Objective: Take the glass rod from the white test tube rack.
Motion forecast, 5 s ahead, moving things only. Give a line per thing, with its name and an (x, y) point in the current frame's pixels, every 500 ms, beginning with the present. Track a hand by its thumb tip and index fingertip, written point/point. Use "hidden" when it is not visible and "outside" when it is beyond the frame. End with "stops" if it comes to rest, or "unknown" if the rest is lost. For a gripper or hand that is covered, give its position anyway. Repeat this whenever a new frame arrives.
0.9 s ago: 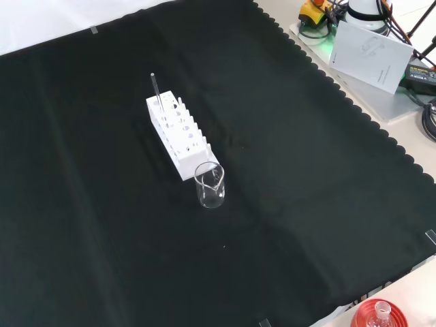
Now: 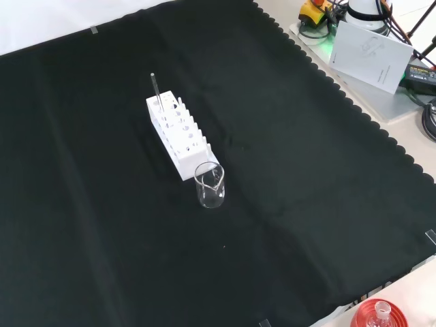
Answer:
white and black five-fingered robot hand: outside outside outside outside outside (199, 12)/(174, 10) (187, 36)/(162, 35) (169, 31)/(143, 30) (155, 38)/(129, 38) (151, 56)/(125, 59) (155, 57)/(129, 60)

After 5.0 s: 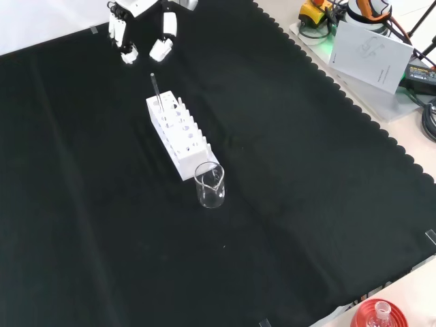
clear glass rod: (161, 107) (161, 107) (161, 107) (161, 107) (164, 106) (162, 107) (159, 105) (157, 94) (154, 80) (151, 72) (150, 71)
white and black five-fingered robot hand: (155, 57)/(129, 60) (163, 60)/(137, 63) (168, 66)/(142, 69) (172, 73)/(146, 77) (170, 79)/(147, 83) (161, 82)/(147, 85) (157, 81)/(145, 83) (155, 67)/(144, 68) (154, 51)/(142, 52) (155, 41)/(143, 40) (157, 36)/(146, 35)

